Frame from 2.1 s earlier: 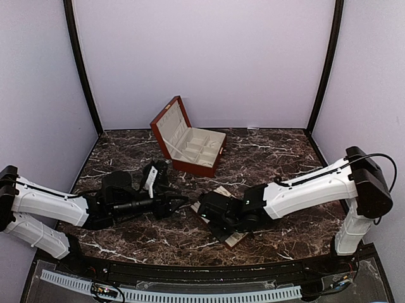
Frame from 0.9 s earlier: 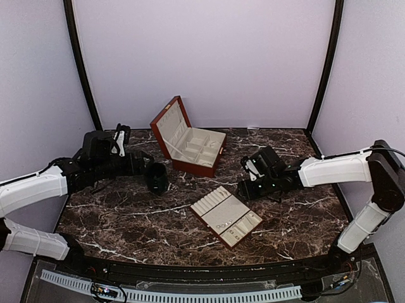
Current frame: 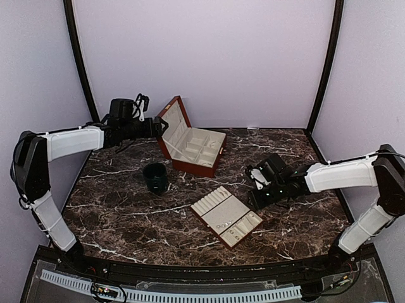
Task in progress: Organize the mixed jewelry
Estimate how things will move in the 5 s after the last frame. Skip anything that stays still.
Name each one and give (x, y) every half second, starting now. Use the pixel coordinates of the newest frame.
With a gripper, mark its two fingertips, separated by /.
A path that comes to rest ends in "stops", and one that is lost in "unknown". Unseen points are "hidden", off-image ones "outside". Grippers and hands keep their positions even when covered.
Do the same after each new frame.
brown jewelry box with cream lining: (189, 140) (189, 140) (189, 140) (189, 140) (189, 140) (195, 147) (208, 164) (212, 179) (211, 178) (207, 178) (203, 179)
cream ring and earring tray: (226, 216) (226, 216) (226, 216) (228, 211) (240, 202) (265, 183) (280, 171) stops
robot's left gripper: (150, 127)/(167, 125) (155, 128)/(165, 127) (156, 127)/(163, 127) (155, 127)/(162, 127) (154, 127)/(160, 127) (160, 129)/(165, 129) (172, 140)/(176, 142) (178, 142)/(180, 144) (177, 142)/(180, 147) (161, 138)/(169, 148) (113, 181)/(129, 178)
robot's right gripper: (247, 202)/(255, 199) (258, 213)/(265, 210) (255, 217)/(261, 215) (256, 217)/(258, 217) (267, 213)/(268, 213) (286, 197)/(287, 197) (297, 186)/(300, 187) (291, 179)/(308, 183) (252, 183)/(269, 185) (228, 205)/(245, 205) (230, 191)/(251, 189)

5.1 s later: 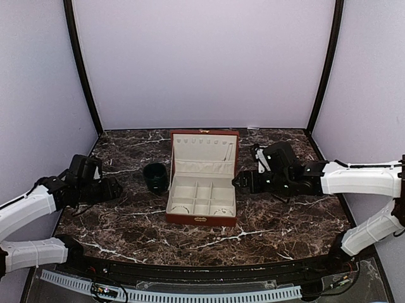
thin chain necklace: (103, 218) (103, 218) (103, 218) (104, 216) (114, 195) (150, 173) (171, 169) (185, 170) (185, 171) (187, 172) (191, 175)
robot's left gripper: (105, 194)/(121, 188) (94, 215)/(106, 209) (95, 216)/(103, 212) (99, 212)/(100, 212) (111, 185)/(111, 185) (148, 159)/(148, 159) (179, 158)/(179, 158) (183, 159)/(183, 159) (184, 159)/(184, 159) (184, 160)/(184, 160) (183, 159)/(183, 163)
robot's right gripper: (233, 181)/(255, 179) (244, 164)/(263, 163) (247, 163)/(264, 162) (250, 161)/(266, 160) (239, 163)/(253, 161) (211, 161)/(221, 157) (191, 169)/(198, 163) (190, 168)/(195, 163) (188, 166)/(193, 160) (187, 167)/(190, 162) (192, 159)/(192, 158)

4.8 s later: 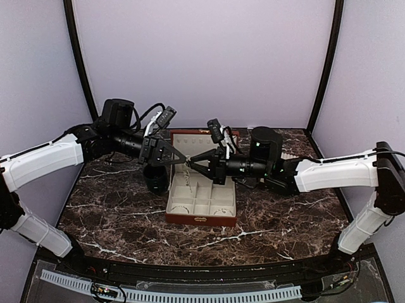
thin chain necklace: (188, 173) (195, 176) (203, 177) (209, 168) (216, 158) (219, 151) (214, 149) (207, 144) (200, 138) (200, 135) (196, 137)
robot's left gripper: (185, 160)/(185, 160) (180, 151)/(184, 158) (194, 153)/(198, 158) (187, 147)/(193, 155) (192, 151)/(198, 160) (190, 157)/(195, 166) (191, 165)/(192, 166) (192, 169)/(192, 169) stops
robot's right gripper: (187, 163)/(187, 163) (197, 153)/(197, 153) (200, 155)/(201, 154) (209, 131)/(210, 131) (222, 122)/(223, 122) (218, 126)/(219, 125) (215, 122)/(215, 122) (204, 113)/(205, 113) (199, 113)/(199, 112) (195, 109)/(196, 108) (194, 113)/(195, 112)

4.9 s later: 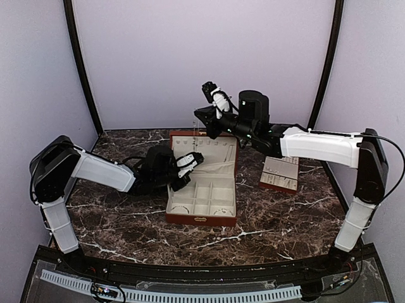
thin chain necklace: (196, 136) (196, 145) (197, 153) (198, 157) (198, 158) (198, 162) (197, 160) (195, 157) (195, 155) (197, 155) (199, 157)
robot's left gripper: (191, 171)/(192, 172) (191, 171)/(192, 172) (191, 172)/(192, 172) (191, 172)/(191, 173) (192, 172)/(192, 173) (192, 173)/(192, 173) (192, 172)/(193, 174) (188, 169)/(198, 182) (175, 149)/(187, 156) (178, 145)/(185, 150) (184, 153)/(189, 158)
robot's right gripper: (195, 113)/(195, 113) (195, 128)/(195, 127) (195, 139)/(196, 139) (196, 143)/(197, 143) (193, 145)/(193, 144) (196, 154)/(196, 153) (195, 153)/(196, 152) (195, 150)/(195, 150) (196, 145)/(197, 145) (197, 146)/(198, 145) (201, 147)/(201, 147)

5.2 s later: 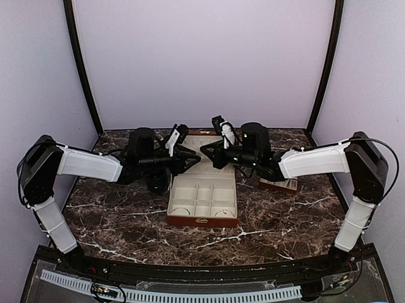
robot's left gripper: (194, 153)/(199, 158) (196, 152)/(200, 157) (201, 151)/(202, 153) (198, 150)/(199, 151) (195, 147)/(195, 147) (195, 144)/(196, 144) (197, 141)/(198, 141) (197, 143)/(197, 143) stops
robot's right gripper: (202, 149)/(202, 149) (201, 149)/(202, 149) (201, 148)/(202, 148) (201, 145)/(201, 145) (202, 146)/(202, 146) (203, 141)/(204, 140) (204, 138)/(205, 138) (203, 138)/(204, 138) (203, 140)/(204, 140) stops

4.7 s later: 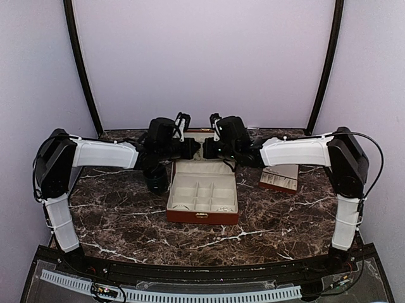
robot's left gripper: (198, 146)/(199, 146) (196, 141)/(196, 141) (195, 140)/(196, 140) (196, 141)/(197, 141) (198, 146)/(198, 146) (198, 146)/(198, 146) (196, 148)/(201, 149) (187, 152)/(196, 156) (196, 152)/(200, 155) (199, 151)/(201, 153) (202, 148)/(202, 149)

